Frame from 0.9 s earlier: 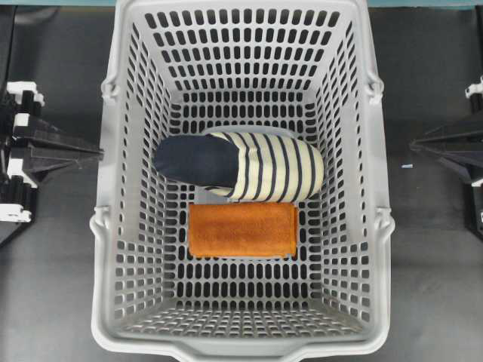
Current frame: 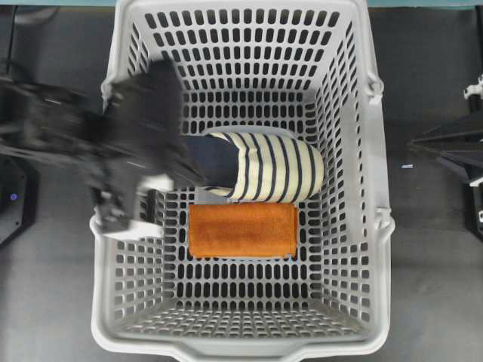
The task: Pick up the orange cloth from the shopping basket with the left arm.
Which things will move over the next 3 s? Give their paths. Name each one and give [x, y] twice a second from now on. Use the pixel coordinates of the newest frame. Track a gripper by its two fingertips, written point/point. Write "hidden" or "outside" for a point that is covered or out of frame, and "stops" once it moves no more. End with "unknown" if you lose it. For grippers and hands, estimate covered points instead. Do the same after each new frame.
orange cloth: [242, 230] [242, 230] [242, 230] [242, 230] [241, 230] [243, 221] [246, 198]
left gripper: [162, 143]/[151, 210] [223, 157]/[215, 225] [234, 172]/[228, 241] [236, 198]/[234, 262] [235, 215]/[233, 242] [233, 210]/[231, 221] [230, 175]/[228, 187]

